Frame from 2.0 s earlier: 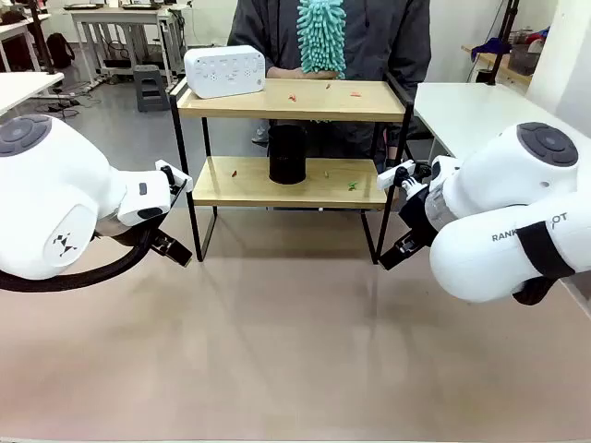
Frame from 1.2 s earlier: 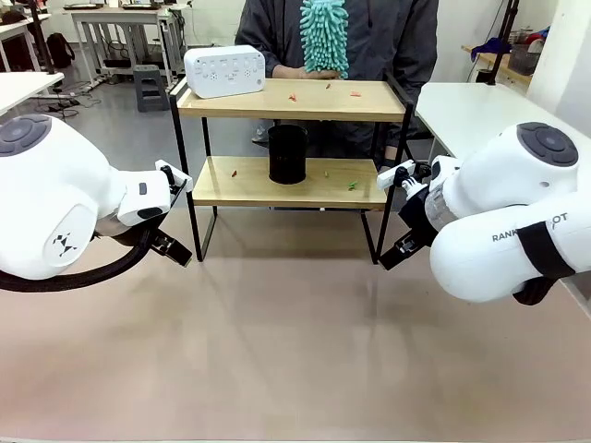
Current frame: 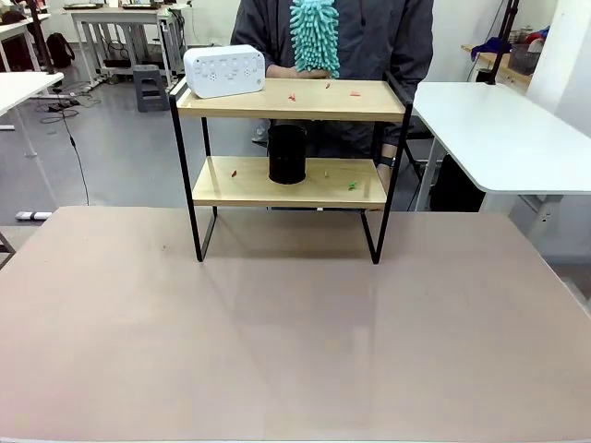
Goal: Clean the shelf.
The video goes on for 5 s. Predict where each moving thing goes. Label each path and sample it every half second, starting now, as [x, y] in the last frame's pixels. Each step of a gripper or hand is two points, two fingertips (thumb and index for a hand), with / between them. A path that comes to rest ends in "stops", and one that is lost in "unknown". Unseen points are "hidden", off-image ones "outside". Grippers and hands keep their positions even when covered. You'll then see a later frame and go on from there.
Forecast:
teal microfiber duster: [314, 33] [234, 17] [191, 36] [158, 64] [125, 92] [124, 93] [126, 93] [129, 93] [129, 93] [123, 90] [97, 87]
hand on the left: [319, 69]/[329, 75] [232, 45]/[239, 54] [202, 51]/[206, 63] [186, 66]/[186, 80] [170, 80]/[166, 96] [170, 80]/[166, 96] [171, 81]/[167, 97] [172, 81]/[169, 97] [173, 80]/[170, 97] [178, 99]/[173, 114] [197, 184]/[189, 194]
hand on the right: [376, 195]/[373, 210] [374, 195]/[372, 210] [373, 194]/[372, 209] [373, 193]/[371, 208] [372, 192]/[370, 207] [372, 192]/[370, 207] [372, 192]/[370, 207] [372, 192]/[370, 207] [372, 192]/[370, 207] [370, 192]/[368, 207] [361, 192]/[357, 209]
robot's left gripper: outside outside outside outside outside [52, 42]/[57, 99] [109, 58]/[109, 112] [111, 69]/[110, 109] [116, 79]/[114, 105] [116, 92]/[116, 99] [61, 77]/[62, 85]

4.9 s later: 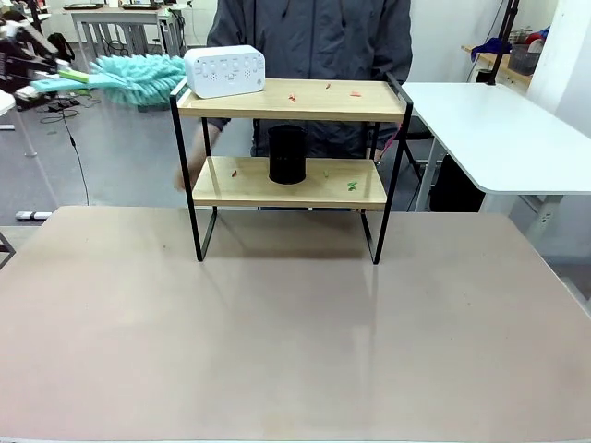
teal microfiber duster: [111, 81] [42, 110] [39, 225] [36, 220] [34, 215] [43, 213] [71, 214] [98, 216] [134, 218] [130, 194] [145, 186]
black cup: [287, 154] [287, 154] [287, 154] [291, 128] [294, 101] [296, 78] [294, 62] [293, 46] [300, 17] [326, 10] [336, 9]
hand on the left: [189, 183]/[180, 190] [228, 189]/[226, 208] [231, 191]/[229, 209] [231, 190]/[230, 208] [230, 190]/[231, 208] [230, 189]/[232, 208] outside outside [232, 186]/[232, 203] [250, 188]/[249, 207] [260, 188]/[260, 209]
hand on the right: [364, 192]/[359, 209] [352, 192]/[350, 209] [349, 192]/[345, 209] [334, 148]/[330, 157] [318, 105]/[316, 105] [309, 71]/[305, 67] [309, 54]/[302, 51] [309, 37]/[299, 35] [316, 10]/[307, 7] [342, 4]/[335, 1] [352, 4]/[345, 1]
robot's left gripper: [89, 82]/[89, 90] outside outside outside outside outside outside outside [92, 256]/[88, 256] [80, 240]/[76, 239] [105, 215]/[98, 215]

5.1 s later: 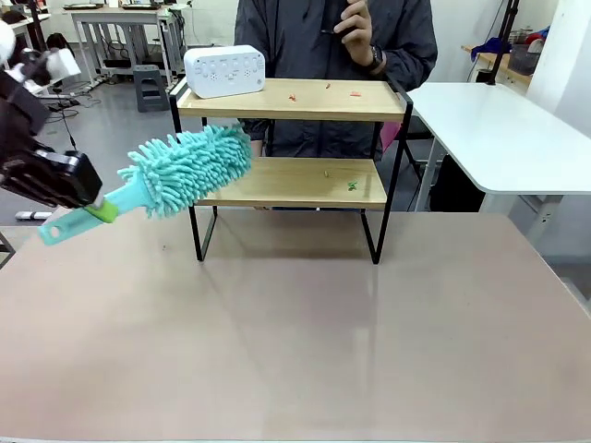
teal microfiber duster: [150, 186] [169, 176] [188, 174] [205, 177] [222, 179] [259, 181] [297, 182] [307, 190] [280, 205] [247, 202] [198, 179]
small red clip: hidden [234, 174] hidden hidden hidden hidden hidden hidden [364, 315] [359, 320] [357, 321]
thin pale green clip: [326, 174] [326, 174] [326, 174] [326, 174] [326, 174] hidden hidden hidden [354, 260] stops
small green clip: [352, 186] [352, 186] [352, 186] [352, 186] [352, 186] [353, 186] [354, 186] [364, 198] [374, 250] [379, 270] [379, 270]
hand on the left: [261, 188]/[261, 209] [263, 188]/[264, 209] [264, 188]/[266, 209] [265, 188]/[267, 209] [266, 188]/[269, 209] outside outside outside [268, 180]/[266, 198] stops
robot's left gripper: [113, 218]/[106, 218] [135, 209]/[129, 209] [168, 200]/[161, 200] [180, 213]/[173, 213] [205, 213]/[199, 213] [260, 208]/[253, 207] [286, 207]/[280, 206] [273, 219]/[268, 217] [226, 234]/[222, 230] [184, 228]/[181, 225] [20, 193]/[19, 191]

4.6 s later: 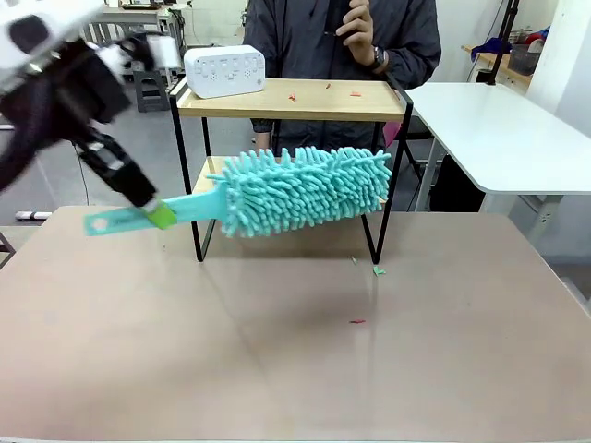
teal microfiber duster: [240, 199] [188, 174] [135, 149] [83, 123] [65, 97] [35, 61] [35, 79] [44, 110] [53, 141] [53, 141] [51, 136]
black cup: [340, 11] [338, 12] [335, 12] [333, 13] [332, 13] [332, 14] [313, 53] [288, 102] [263, 151] [277, 152] [277, 152]
white digital clock: [224, 71] [224, 71] [224, 71] [224, 71] [224, 71] [224, 71] [224, 71] [224, 71] [224, 71] [224, 71] [243, 48]
hand on the left: [269, 180]/[267, 198] [269, 179]/[267, 197] [269, 177]/[267, 196] [270, 176]/[268, 195] [270, 175]/[268, 195] [270, 174]/[268, 193] [263, 164]/[257, 185] [255, 153]/[244, 175] [248, 141]/[231, 165] [246, 16]/[230, 30] [263, 33]/[221, 27]
hand on the right: [356, 6]/[349, 4] [354, 6]/[347, 4] [351, 7]/[345, 4] [349, 7]/[343, 5] [349, 7]/[343, 5] [349, 8]/[343, 6] [358, 60]/[353, 63] [369, 125]/[367, 133] [380, 189]/[380, 203] [384, 188]/[383, 205] [392, 195]/[391, 209]
robot's left gripper: [166, 224]/[163, 221] [11, 192]/[9, 190] [11, 192]/[9, 190] [11, 192]/[9, 190] outside outside outside outside stops

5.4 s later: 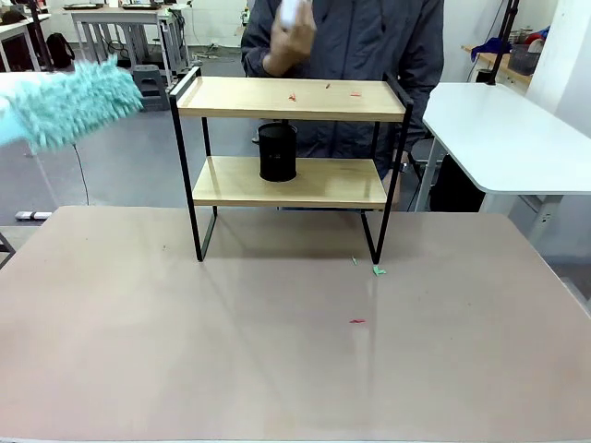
teal microfiber duster: [44, 114] [60, 3] [116, 28] [172, 52] [220, 69] [256, 74] [284, 78] [299, 78] [286, 74] [210, 45] [124, 68]
white digital clock: [293, 7] [302, 12] [305, 13] [308, 14] [317, 14] [337, 12] [350, 10] [353, 10] [354, 10] [354, 11] [343, 10]
small coral clip: [293, 97] [293, 97] [293, 97] [293, 97] [296, 97] [304, 96] [319, 98] [342, 105] hidden [326, 272] [326, 272]
thin red clip: [328, 86] [328, 86] [328, 86] [328, 86] [328, 86] [328, 86] [338, 89] [364, 96] hidden [394, 319] [394, 319]
small orange clip: [356, 94] [356, 94] [356, 94] [356, 94] [356, 94] [356, 94] [357, 96] [360, 101] hidden [376, 268] [376, 268]
hand on the left: [304, 5]/[282, 8] [296, 16]/[320, 13] [299, 17]/[324, 14] [302, 18]/[327, 16] [311, 17]/[337, 15] [330, 12]/[356, 11] [343, 9]/[369, 8] [345, 8]/[371, 8] [347, 8]/[373, 8] [348, 9]/[374, 8] [328, 6]/[354, 9]
hand on the right: [385, 194]/[382, 209] [372, 195]/[370, 209] [374, 195]/[371, 209] [375, 195]/[372, 209] [379, 196]/[377, 210] [387, 198]/[388, 211] [393, 199]/[395, 212] stops
robot's left gripper: outside [23, 17]/[17, 20] [172, 40]/[165, 43] [187, 63]/[179, 66] [202, 98]/[194, 99] [231, 104]/[224, 105] [283, 101]/[276, 101] [289, 97]/[282, 97] [230, 96]/[226, 97] [152, 80]/[149, 82] outside

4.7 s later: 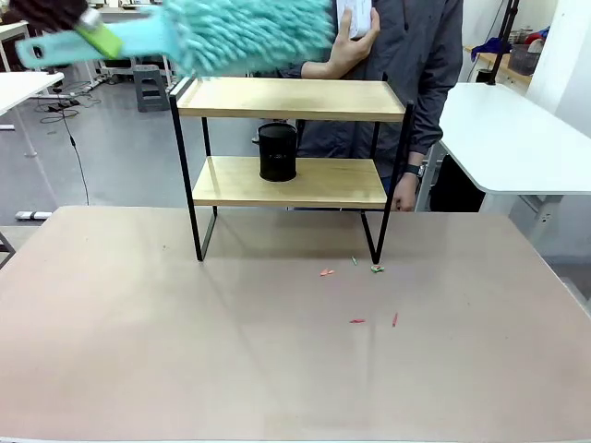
teal microfiber duster: [179, 34] [87, 90] [30, 144] [66, 160] [58, 156] [49, 107] [27, 22] [116, 35] [265, 78] [277, 105] [291, 127]
white digital clock: [355, 11] [336, 9] [299, 22] [231, 71] stops
hand on the left: [348, 9]/[374, 8] [315, 4]/[340, 9] [273, 12]/[289, 19] [225, 28]/[207, 32] [255, 116]/[244, 129] [283, 189]/[281, 209] stops
robot's left gripper: [100, 46]/[96, 49] outside [27, 171]/[22, 176] [41, 177]/[36, 181] [37, 176]/[32, 180] [42, 162]/[37, 167] outside [138, 54]/[140, 61] [152, 76]/[154, 82] [175, 139]/[178, 146] [163, 133]/[167, 140]
robot's right gripper: outside outside outside outside outside outside outside outside outside [464, 71]/outside [405, 138]/[403, 58]

